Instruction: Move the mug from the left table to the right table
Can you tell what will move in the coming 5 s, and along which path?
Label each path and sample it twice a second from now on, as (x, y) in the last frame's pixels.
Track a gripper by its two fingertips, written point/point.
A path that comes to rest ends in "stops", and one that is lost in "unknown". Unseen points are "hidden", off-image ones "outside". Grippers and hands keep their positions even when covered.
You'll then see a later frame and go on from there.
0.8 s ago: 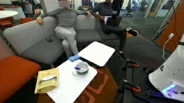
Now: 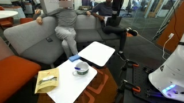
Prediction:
white and green mug: (81, 69) (81, 69) (81, 69) (81, 69) (81, 69) (81, 69) (81, 69) (81, 69) (81, 67) (80, 62) (82, 56)
blue-capped marker: (80, 69) (80, 69) (80, 69) (80, 69) (80, 69) (80, 69) (80, 69) (79, 68) (79, 66) (78, 62) (81, 55)
gripper: (116, 16)/(113, 19) (113, 18)/(109, 22) (100, 37)/(94, 40) (90, 48)/(84, 51) (89, 55)/(83, 58) (88, 60)/(81, 64) (88, 63)/(83, 67) (87, 65)/(84, 66) (86, 64)/(86, 65) (84, 59)/(83, 60) (87, 54)/(86, 54)

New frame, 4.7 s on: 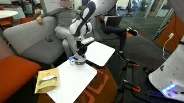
white and green mug: (79, 59) (84, 54) (89, 49) (94, 47) (97, 48) (99, 50) (98, 50) (98, 52) stops
blue-capped marker: (77, 59) (82, 53) (87, 47) (92, 45) (95, 46) (97, 48) (96, 48) (96, 50) stops
gripper: (84, 57)/(83, 58) (89, 52)/(88, 53) (95, 49)/(94, 48) (100, 48)/(99, 48) (102, 49)/(101, 49) (105, 51)/(104, 51) (104, 52)/(103, 51) (103, 53)/(102, 53) (103, 54)/(102, 53) (104, 53)/(101, 52) (106, 49)/(99, 47)

